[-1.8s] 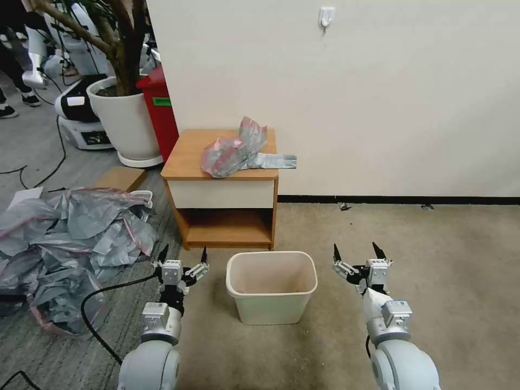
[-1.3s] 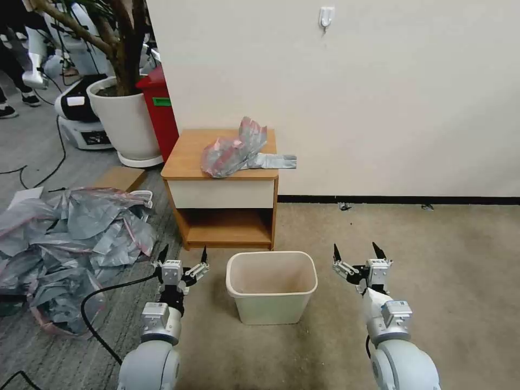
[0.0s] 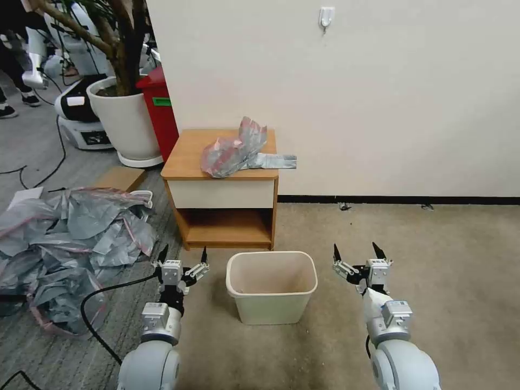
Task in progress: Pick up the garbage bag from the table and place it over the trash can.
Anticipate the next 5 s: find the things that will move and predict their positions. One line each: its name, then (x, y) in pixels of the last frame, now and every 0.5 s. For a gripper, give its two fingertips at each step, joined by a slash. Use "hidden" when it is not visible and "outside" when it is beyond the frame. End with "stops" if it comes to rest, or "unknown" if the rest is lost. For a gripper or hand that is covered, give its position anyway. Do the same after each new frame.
gray garbage bag with pink trim: (240, 152) (240, 152) (240, 152) (240, 152) (240, 152) (240, 152) (240, 152) (240, 152) (240, 151) (240, 151) (233, 179)
robot's left gripper: (169, 247)/(205, 248) (156, 254)/(196, 253) (156, 254)/(196, 254) (151, 256)/(191, 254) (147, 264)/(186, 261) (136, 271)/(175, 265) (135, 273)/(174, 267) (131, 276)/(171, 269) (132, 278)/(171, 271) (133, 281)/(172, 274) (135, 282)/(174, 275)
robot's right gripper: (373, 244)/(336, 246) (413, 244)/(369, 239) (404, 237)/(362, 228) (360, 231)/(337, 212) (309, 201)/(308, 173) (284, 184)/(281, 157) (286, 173)/(283, 148) (282, 165)/(280, 146) (284, 159)/(283, 152) (284, 155)/(284, 155) (288, 165)/(288, 165)

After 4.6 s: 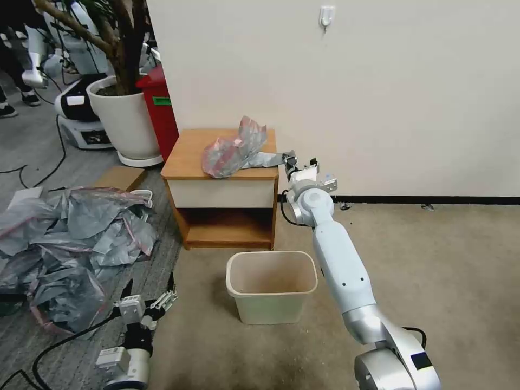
gray garbage bag with pink trim: (240, 151) (232, 183) (227, 214) (225, 243) (223, 272) (231, 270) (238, 268) stops
robot's left gripper: (133, 282)/(172, 275) (136, 282)/(175, 275) (137, 282)/(176, 274) (135, 282)/(175, 275) (136, 278)/(175, 272) (139, 276)/(178, 271) (143, 272)/(183, 267) (176, 239)/(204, 230) (219, 257)/(247, 248) (204, 272)/(235, 266) (205, 276)/(236, 273)
robot's right gripper: (284, 155)/(284, 155) (288, 167)/(288, 167) (259, 240)/(259, 240) (270, 259)/(269, 259) (276, 266)/(274, 265) (293, 266)/(275, 258) (304, 257)/(278, 245) (326, 247)/(299, 234) (367, 263)/(338, 246) (368, 275)/(338, 257) (364, 275)/(335, 259)

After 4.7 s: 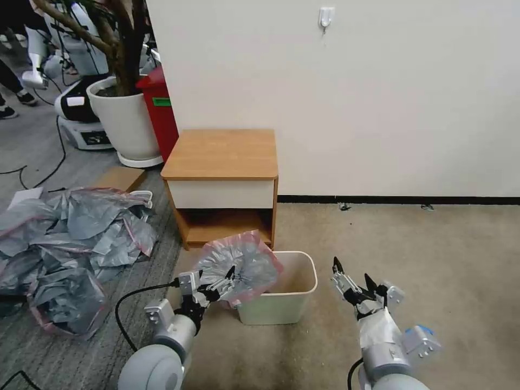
cream plastic trash can: (271, 286) (271, 286) (271, 286) (271, 286) (271, 286) (271, 286) (271, 286) (271, 286) (272, 284) (269, 283) (263, 271)
robot's left gripper: (203, 273)/(234, 268) (207, 277)/(237, 274) (213, 278)/(237, 276) (214, 280)/(238, 279) (219, 279)/(236, 277) (221, 280)/(237, 278) (223, 282)/(239, 278) (227, 283)/(240, 280) (233, 279)/(238, 278) (233, 285)/(234, 285) (223, 271)/(224, 271)
robot's right gripper: (366, 276)/(336, 259) (362, 274)/(335, 260) (362, 274)/(336, 261) (360, 276)/(336, 264) (359, 276)/(337, 264) (361, 275)/(339, 263) (362, 273)/(341, 261) (364, 271)/(343, 259) (364, 270)/(344, 258) (368, 263)/(348, 252) (335, 250)/(314, 242)

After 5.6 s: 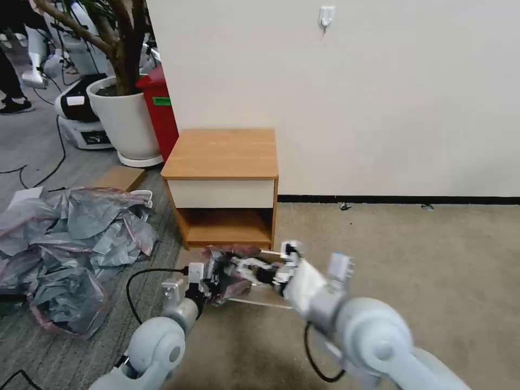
gray garbage bag with pink trim: (232, 273) (231, 277) (229, 278) (229, 279) (229, 281) (228, 285) (229, 283) (231, 274) (237, 269) (240, 264) (238, 258)
cream plastic trash can: (257, 277) (255, 282) (254, 284) (253, 285) (252, 288) (252, 293) (252, 296) (253, 298) (249, 287) (241, 273) (237, 263)
robot's left gripper: (220, 268)/(221, 268) (221, 271)/(221, 271) (217, 270)/(218, 270) (216, 270)/(217, 270) (217, 273)/(218, 273) (216, 276)/(216, 276) (214, 279)/(215, 279) (215, 284)/(216, 284) (210, 278)/(211, 278) (202, 266)/(203, 266) (199, 262)/(200, 262)
robot's right gripper: (256, 259)/(231, 254) (234, 262)/(206, 260) (239, 259)/(214, 258) (243, 266)/(219, 266) (241, 265)/(219, 264) (238, 265)/(228, 265) (234, 269)/(234, 269) (233, 246)/(233, 246) (267, 238)/(267, 238) (290, 234)/(290, 234) (297, 239)/(296, 239)

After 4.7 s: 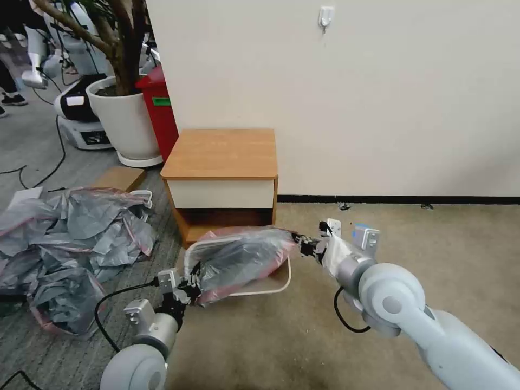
gray garbage bag with pink trim: (240, 262) (236, 254) (232, 253) (232, 253) (234, 255) (236, 257) (236, 258) (234, 259) (234, 258) (234, 248) (236, 250)
cream plastic trash can: (238, 267) (236, 261) (231, 259) (231, 260) (233, 262) (236, 264) (238, 266) (237, 267) (237, 266) (230, 252) (231, 252)
robot's right gripper: (295, 236)/(294, 236) (301, 236)/(301, 236) (305, 225)/(297, 220) (283, 261)/(259, 249) (280, 258)/(256, 246) (275, 255)/(253, 244) (264, 250)/(252, 243) (254, 244)/(253, 244) (257, 238)/(257, 238) (269, 233)/(269, 233) (275, 241)/(275, 241)

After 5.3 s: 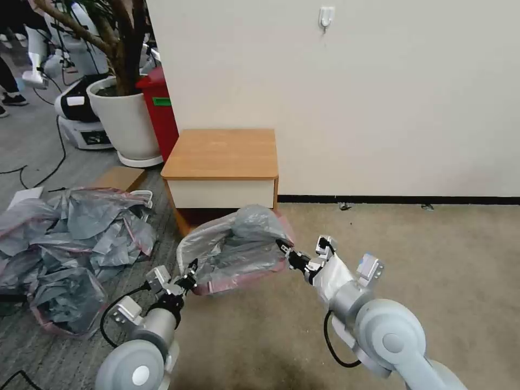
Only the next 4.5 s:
gray garbage bag with pink trim: (236, 251) (236, 251) (236, 251) (240, 256) (246, 262) (251, 268) (258, 274) (245, 267) (240, 265) (237, 266)
cream plastic trash can: (232, 252) (231, 252) (231, 253) (237, 258) (244, 263) (250, 269) (256, 275) (244, 268) (239, 266) (236, 266)
robot's left gripper: (195, 261)/(196, 260) (188, 263)/(189, 263) (192, 266)/(193, 266) (204, 276)/(204, 275) (211, 284)/(211, 283) (217, 289)/(218, 289) (221, 295)/(222, 295) (211, 288)/(212, 287) (204, 283)/(204, 283) (197, 281)/(198, 280)
robot's right gripper: (280, 241)/(280, 241) (281, 242)/(281, 242) (287, 244)/(287, 244) (293, 248)/(292, 248) (297, 256)/(297, 256) (296, 259)/(296, 259) (300, 259)/(300, 259) (309, 254)/(296, 254) (322, 254)/(291, 255) (324, 249)/(292, 253)

